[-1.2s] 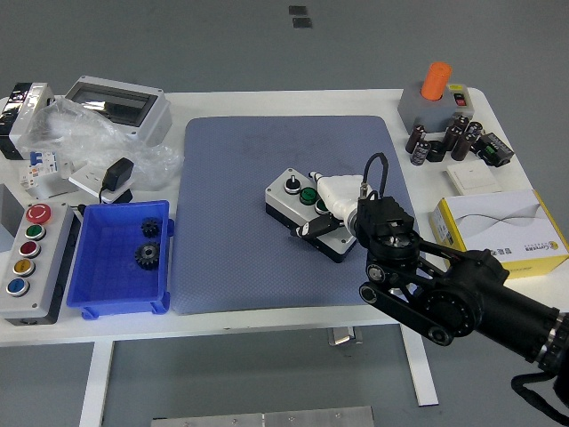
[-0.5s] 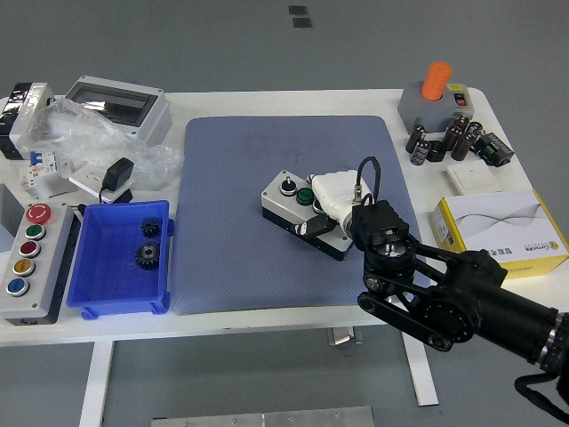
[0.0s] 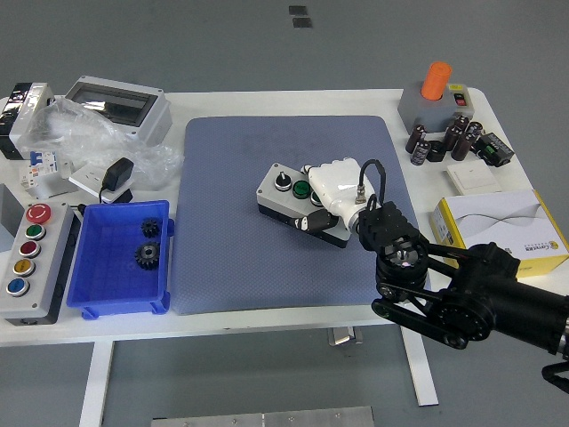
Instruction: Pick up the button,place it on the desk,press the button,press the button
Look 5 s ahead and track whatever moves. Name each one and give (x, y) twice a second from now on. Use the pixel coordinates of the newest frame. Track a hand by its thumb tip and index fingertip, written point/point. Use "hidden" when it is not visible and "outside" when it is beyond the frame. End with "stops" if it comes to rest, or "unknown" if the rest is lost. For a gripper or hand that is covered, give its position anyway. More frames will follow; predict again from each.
grey four-button control box: (305, 205) (270, 220) (271, 221) (283, 221) (284, 222) (283, 222) stops
white and black robot hand: (291, 222)/(301, 170) (260, 244)/(253, 188) (262, 246)/(249, 191) (273, 243)/(263, 189) (278, 244)/(264, 185) (283, 246)/(261, 176) (324, 181)/(331, 108) (339, 233)/(324, 182) (323, 229)/(296, 197) (341, 229)/(318, 203) (337, 228)/(314, 201)

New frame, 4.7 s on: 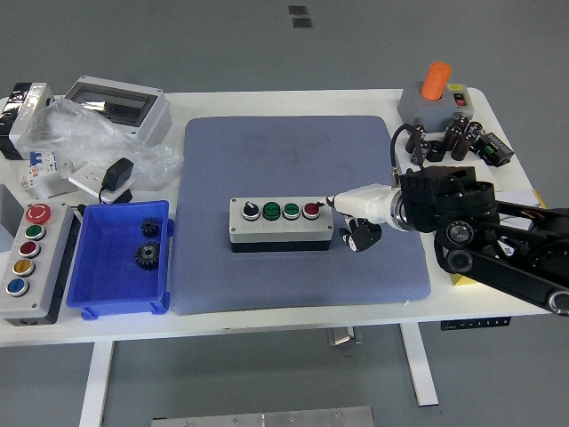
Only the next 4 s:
white and black robot hand: (340, 231)/(317, 205) (335, 225)/(312, 199) (339, 233)/(315, 205) (328, 221)/(304, 191) (337, 233)/(313, 204) (318, 213)/(292, 180) (325, 114)/(310, 67) (407, 61)/(430, 12) (436, 94)/(444, 63)

